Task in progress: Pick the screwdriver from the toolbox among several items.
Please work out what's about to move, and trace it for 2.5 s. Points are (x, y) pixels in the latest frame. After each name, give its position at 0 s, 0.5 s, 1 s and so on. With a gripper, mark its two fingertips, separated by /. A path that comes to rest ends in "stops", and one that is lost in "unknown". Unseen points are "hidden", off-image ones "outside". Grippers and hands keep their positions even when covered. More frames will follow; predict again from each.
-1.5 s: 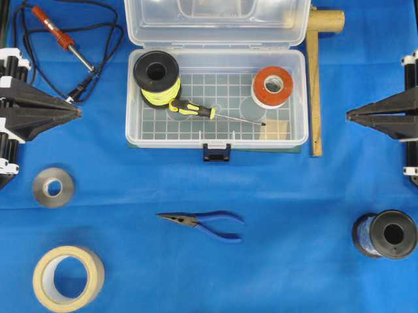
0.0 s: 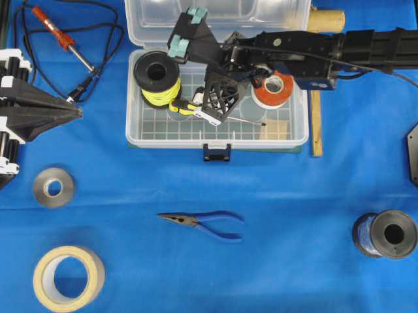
yellow and black screwdriver: (216, 113) (217, 110) (221, 102) (224, 159) (213, 192) (214, 198)
robot's right gripper: (198, 105)/(213, 80) (199, 119)/(213, 95) (201, 107)/(208, 94) (203, 160)/(210, 143) (192, 200)/(198, 185) (195, 204)/(201, 189)

